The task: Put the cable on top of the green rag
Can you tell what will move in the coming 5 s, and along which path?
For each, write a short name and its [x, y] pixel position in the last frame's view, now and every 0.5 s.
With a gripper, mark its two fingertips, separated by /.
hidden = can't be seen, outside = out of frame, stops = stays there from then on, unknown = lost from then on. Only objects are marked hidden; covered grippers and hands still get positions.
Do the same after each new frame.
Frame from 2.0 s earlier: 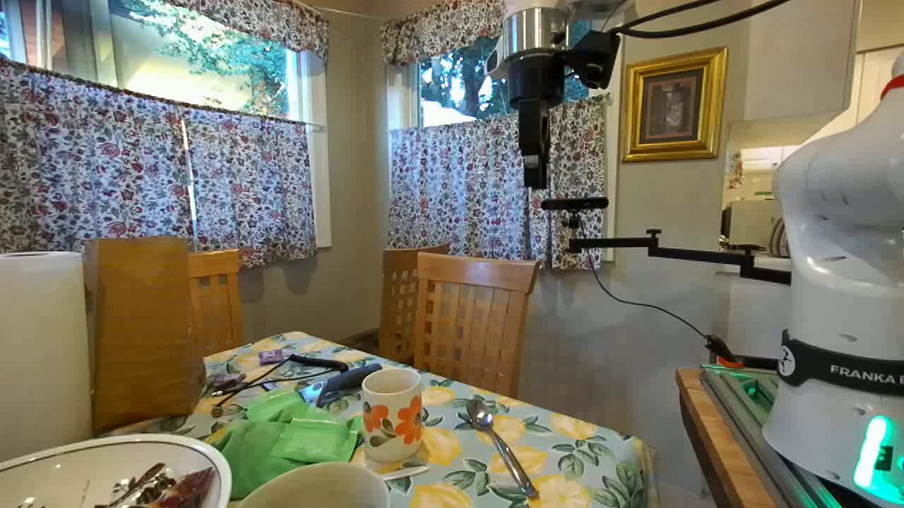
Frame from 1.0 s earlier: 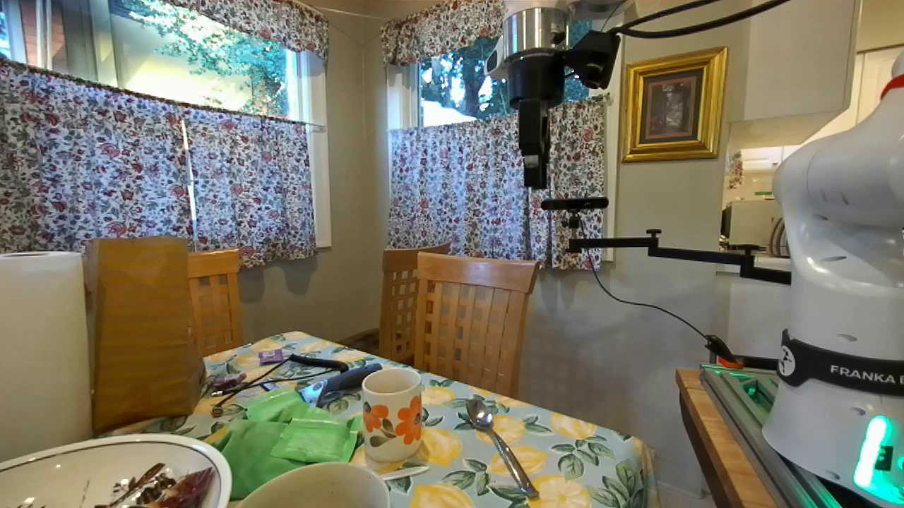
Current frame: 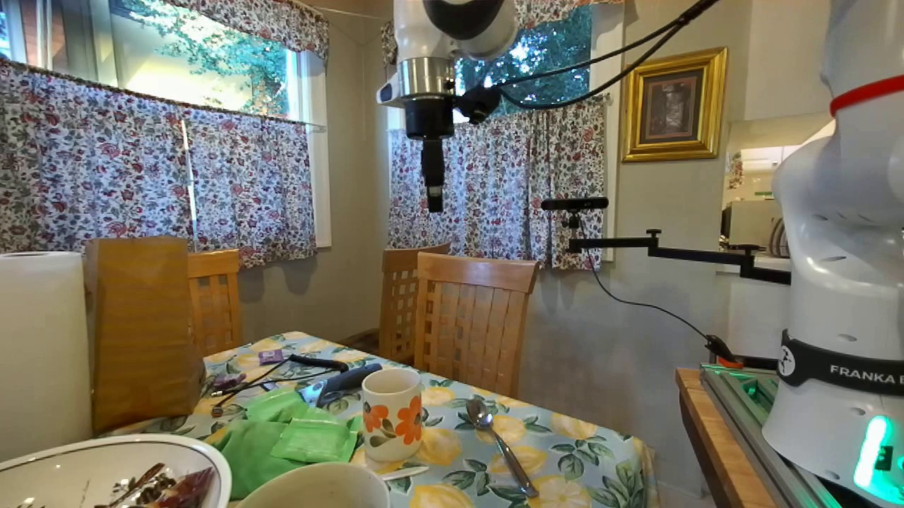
gripper: [434, 208]/[436, 212] [373, 207]/[376, 216] [369, 212]/[371, 220] [341, 266]/[338, 279] [316, 289]/[312, 307] [297, 289]/[297, 308] [294, 313]/[287, 330] [288, 324]/[278, 343] [286, 338]/[276, 360] [285, 339]/[278, 362] [279, 348]/[281, 372]

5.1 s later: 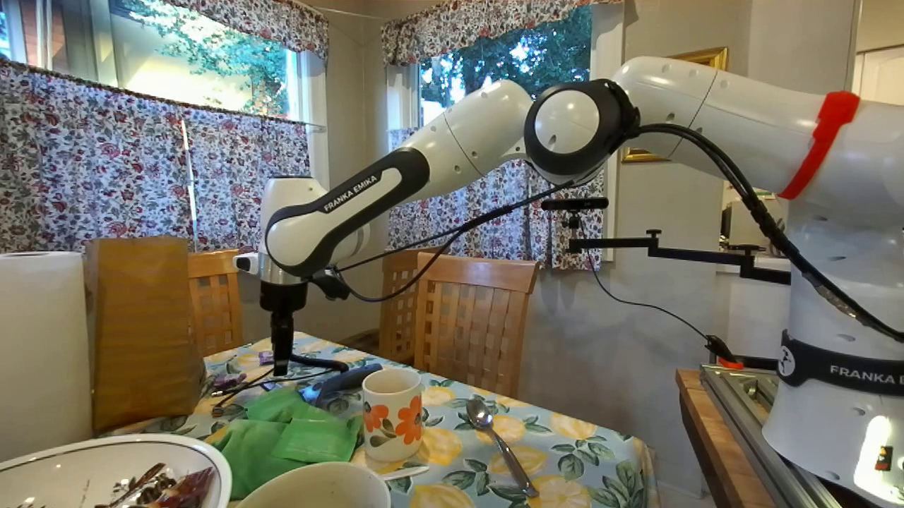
black coiled cable: [294, 371] [294, 371] [294, 371] [294, 372] [294, 373] [294, 374] [294, 374] [294, 373] [287, 358] [263, 335] [234, 309]
gripper: [278, 349]/[281, 373] [271, 355]/[280, 379] [268, 365]/[280, 388] [269, 366]/[281, 388] [269, 375]/[279, 394] [272, 380]/[279, 397] [272, 383]/[274, 389] [271, 387]/[271, 388] [262, 334]/[263, 335] [220, 276]/[220, 277] [160, 232]/[160, 232]

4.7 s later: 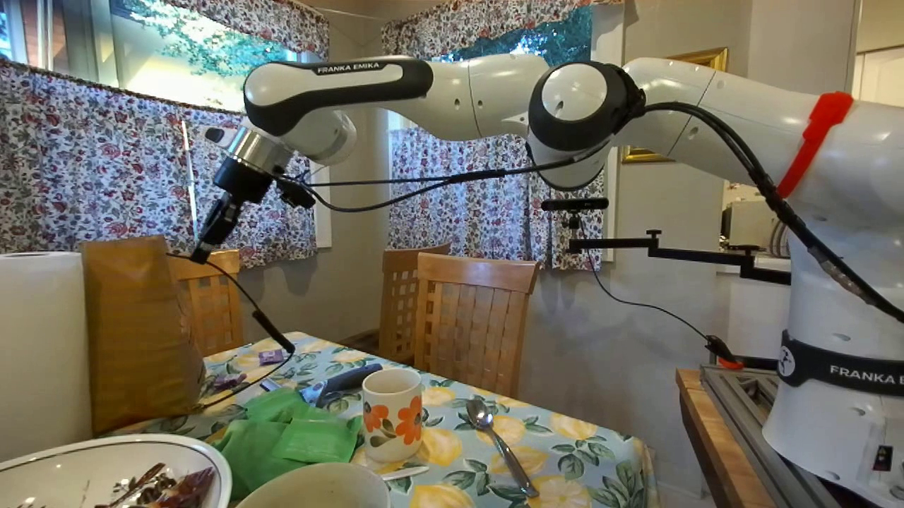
black coiled cable: [251, 327] [225, 300] [196, 289] [194, 309] [222, 317] [252, 331] [284, 362] [302, 386] [307, 400] [311, 411] [312, 418]
gripper: [199, 262]/[199, 262] [149, 221]/[149, 221] [120, 187]/[120, 188] [117, 202]/[118, 202] [160, 226]/[161, 227] [196, 236]/[198, 236] [248, 284]/[250, 284] [294, 325]/[296, 326] [310, 340]/[313, 341] [318, 357]/[321, 358] [329, 375]/[332, 376]

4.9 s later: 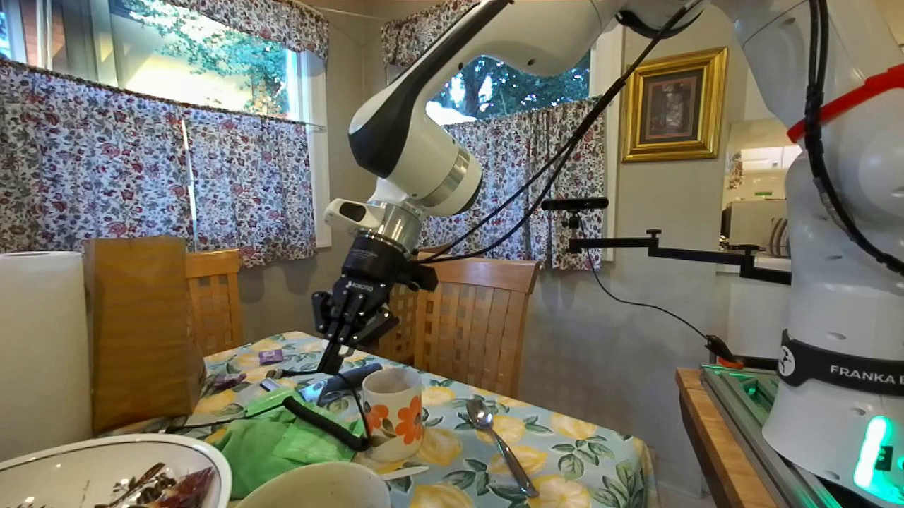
black coiled cable: [312, 418] [312, 419] [313, 421] [315, 423] [321, 427] [328, 431] [336, 437] [346, 446] stops
gripper: [327, 372]/[330, 373] [345, 385]/[348, 386] [363, 390]/[366, 391] [381, 394]/[384, 394] [398, 406]/[402, 406] [425, 429]/[429, 428] [423, 437]/[442, 433] [396, 435]/[453, 426] [361, 373]/[428, 369] [390, 301]/[450, 283] [387, 266]/[447, 243]

